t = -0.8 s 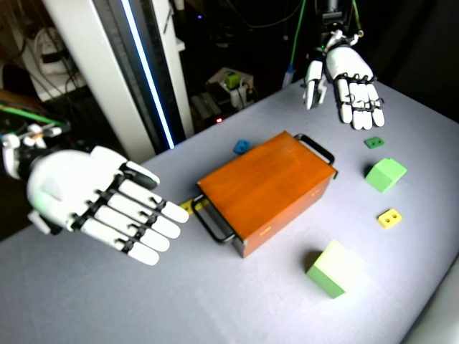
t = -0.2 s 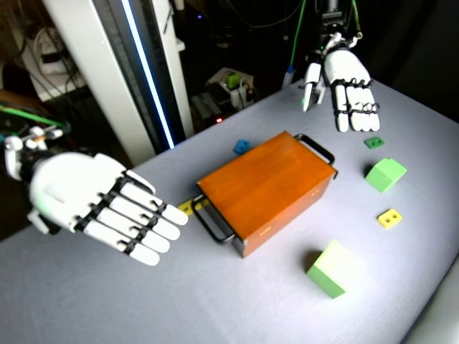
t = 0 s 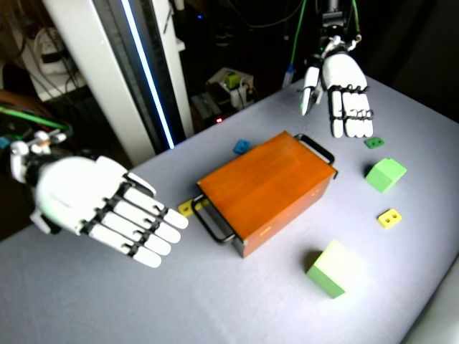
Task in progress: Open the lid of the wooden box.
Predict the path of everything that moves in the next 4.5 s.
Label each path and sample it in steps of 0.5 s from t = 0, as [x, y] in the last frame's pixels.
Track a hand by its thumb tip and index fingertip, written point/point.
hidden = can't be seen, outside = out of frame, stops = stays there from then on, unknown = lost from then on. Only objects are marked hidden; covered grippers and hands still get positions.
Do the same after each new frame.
wooden box with hinged lid: [266, 191] [266, 191] [266, 191] [268, 189] [269, 187] [270, 185] [278, 187] [284, 195] [288, 209] [292, 224]
left white robot hand: [155, 195]/[186, 224] [157, 201]/[191, 229] [166, 205]/[200, 234] [171, 201]/[206, 229] [176, 197]/[213, 224] [181, 193]/[219, 219] [186, 189]/[221, 216] [191, 205]/[229, 232] [197, 212]/[236, 241] [203, 216]/[243, 248]
right white robot hand: [303, 114]/[338, 136] [298, 119]/[326, 145] [295, 122]/[323, 150] [292, 120]/[321, 145] [290, 118]/[319, 141] [288, 115]/[318, 136] [306, 112]/[341, 126] [319, 123]/[357, 138] [322, 129]/[362, 144] [324, 132]/[366, 148]

